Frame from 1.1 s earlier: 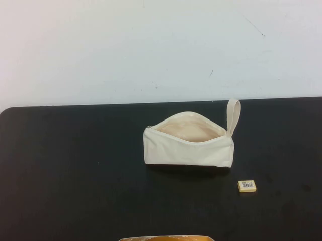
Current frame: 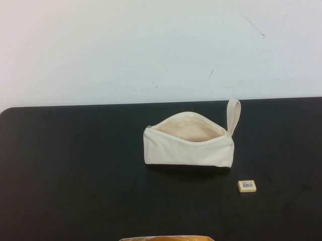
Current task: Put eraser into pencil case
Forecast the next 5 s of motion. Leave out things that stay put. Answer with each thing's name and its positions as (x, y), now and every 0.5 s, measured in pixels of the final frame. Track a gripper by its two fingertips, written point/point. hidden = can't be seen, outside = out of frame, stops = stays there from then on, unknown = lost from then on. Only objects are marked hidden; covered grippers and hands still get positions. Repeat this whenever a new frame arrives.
small yellow eraser: (247, 186) (247, 186) (247, 186) (247, 186) (247, 186) (247, 186) (248, 184) (249, 180) (251, 177) hidden hidden
black robot gripper: outside outside outside outside outside (228, 188)/(254, 184) (230, 186)/(255, 181) (235, 183)/(258, 178) (239, 179)/(261, 174) (227, 162)/(246, 155) (206, 135)/(220, 126)

